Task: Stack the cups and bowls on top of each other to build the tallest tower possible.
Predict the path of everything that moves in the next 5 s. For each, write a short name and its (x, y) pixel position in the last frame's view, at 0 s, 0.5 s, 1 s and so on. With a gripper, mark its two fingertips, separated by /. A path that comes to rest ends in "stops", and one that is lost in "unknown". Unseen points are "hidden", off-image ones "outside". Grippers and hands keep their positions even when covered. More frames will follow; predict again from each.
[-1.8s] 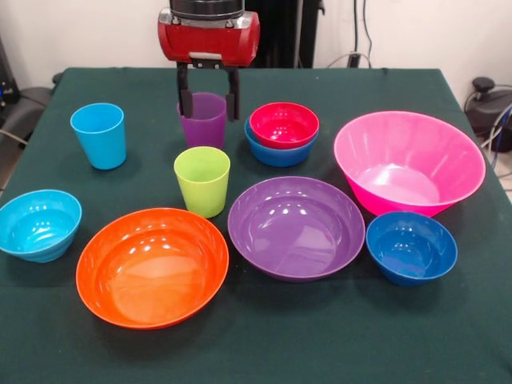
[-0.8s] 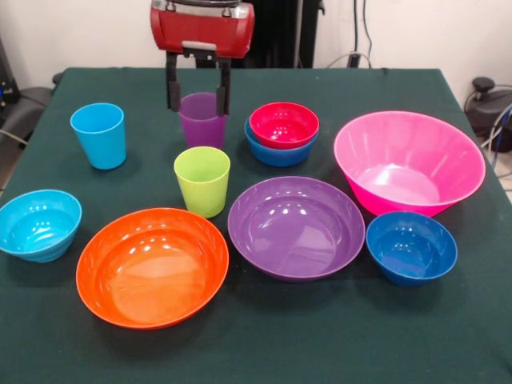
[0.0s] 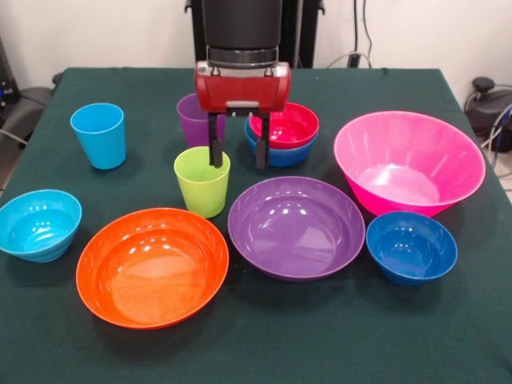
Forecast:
gripper: (261, 162)/(227, 162) (251, 180)/(218, 180) (239, 181)/(207, 180) (235, 176)/(202, 175) (225, 169)/(190, 167) (216, 167)/(183, 164) (223, 165)/(190, 162) (233, 163)/(201, 161) (225, 162)/(193, 159) (227, 164)/(195, 161) (241, 159)/(209, 156)

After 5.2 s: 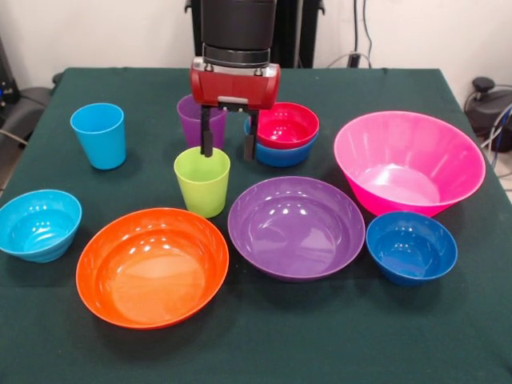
gripper: (248, 158)/(217, 156) (254, 165)/(223, 162) (259, 174)/(230, 172) (254, 176)/(226, 174) (248, 176)/(220, 174) (237, 185)/(208, 182) (236, 194)/(208, 191) (234, 193)/(207, 190) (230, 191)/(203, 187) stops

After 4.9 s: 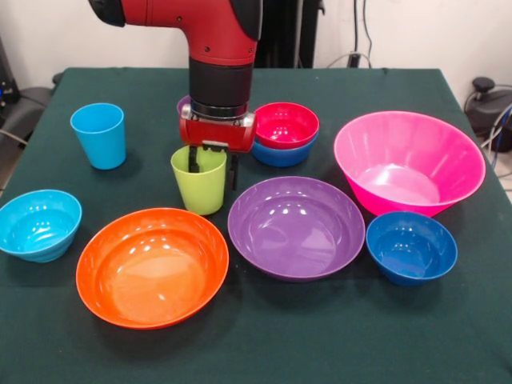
lime green cup: (200, 178) (186, 172) (181, 166) (177, 120) (193, 91) (239, 88) (259, 84) (252, 78) (254, 80) (276, 85) (283, 81)
gripper: (229, 189)/(202, 186) (212, 187)/(212, 187) (207, 182)/(207, 182) (203, 146)/(203, 146) (217, 106)/(217, 106) (268, 105)/(268, 105) (290, 99)/(290, 99) (274, 92)/(274, 92) (273, 96)/(273, 96) (301, 103)/(301, 103) (309, 96)/(309, 96)

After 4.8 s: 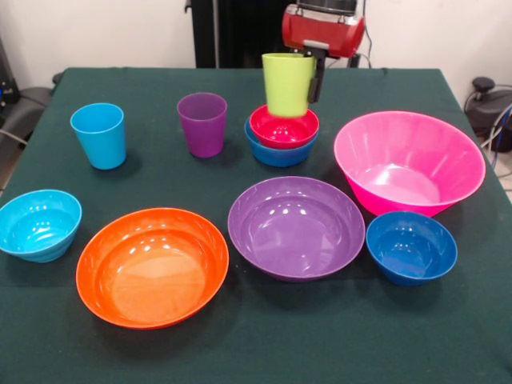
lime green cup: (288, 85) (275, 75) (258, 68) (267, 74) (273, 85) (275, 91) (270, 90) (263, 86) (248, 81) (240, 82) (256, 83)
gripper: (310, 100)/(310, 100) (295, 91)/(295, 91) (277, 84)/(277, 84) (289, 90)/(289, 90) (298, 100)/(298, 100) (294, 106)/(294, 106) (290, 106)/(290, 106) (282, 102)/(282, 102) (264, 98)/(264, 98) (256, 101)/(256, 101) (278, 100)/(278, 100)

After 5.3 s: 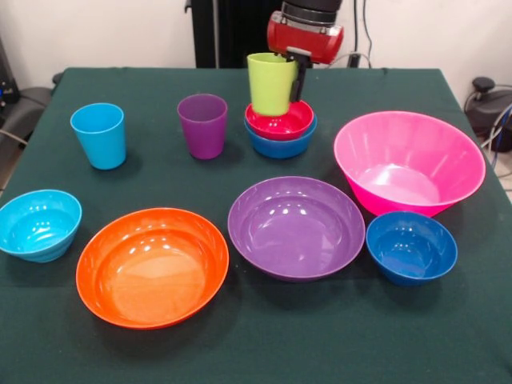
lime green cup: (271, 83) (269, 86) (267, 90) (284, 95) (285, 96) (282, 97) (276, 98) (272, 101) stops
gripper: (292, 100)/(292, 100) (289, 102)/(289, 102) (288, 106)/(288, 106) (304, 111)/(304, 111) (305, 112)/(305, 112) (303, 112)/(303, 112) (293, 114)/(293, 114) (291, 116)/(291, 116) stops

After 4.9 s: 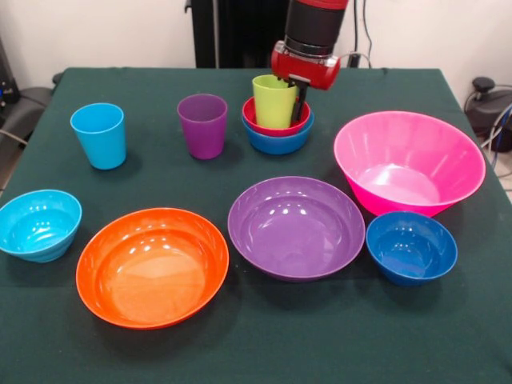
lime green cup: (274, 104) (274, 104) (274, 104) (283, 107) stops
small red bowl: (276, 115) (276, 115) (276, 115) (284, 116) stops
gripper: (293, 119)/(293, 119) (293, 119)/(293, 119) (294, 118)/(294, 118) (308, 120)/(285, 113) (308, 120)/(285, 113) (312, 108)/(287, 101) (310, 60)/(283, 54) (316, 60)/(287, 54) (296, 111)/(267, 104) (249, 141)/(222, 133) (248, 130)/(219, 123)

